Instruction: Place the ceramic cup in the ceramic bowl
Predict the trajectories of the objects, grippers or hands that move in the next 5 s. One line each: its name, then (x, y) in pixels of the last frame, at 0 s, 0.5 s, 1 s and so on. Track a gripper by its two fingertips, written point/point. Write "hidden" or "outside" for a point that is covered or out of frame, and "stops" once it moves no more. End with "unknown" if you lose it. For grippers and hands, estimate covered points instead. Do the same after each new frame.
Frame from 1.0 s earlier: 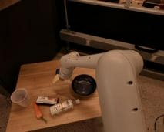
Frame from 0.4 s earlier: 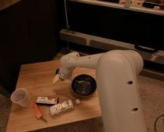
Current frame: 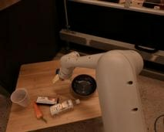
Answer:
translucent white cup: (21, 98) (21, 98) (21, 98) (21, 98) (21, 98) (21, 98) (21, 98) (21, 98) (25, 96) (33, 93) (53, 80)
orange carrot: (38, 112) (38, 112) (38, 112) (38, 112) (38, 112) (38, 112) (38, 112) (38, 112) (38, 112) (35, 115) (35, 114)
robot's right gripper: (53, 83)/(68, 79) (53, 83)/(68, 79) (53, 83)/(68, 79) (52, 81)/(68, 76) (41, 79)/(58, 71) (25, 88)/(43, 77) (22, 91)/(38, 79) (21, 95)/(35, 85) (28, 95)/(33, 92) (38, 91)/(39, 90) (57, 80)/(58, 80)

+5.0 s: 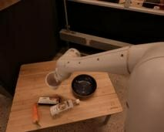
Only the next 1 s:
translucent white cup: (53, 80) (74, 72) (85, 76)
robot's right gripper: (57, 80)/(58, 80) (78, 71)/(79, 71) (91, 77)/(92, 78)

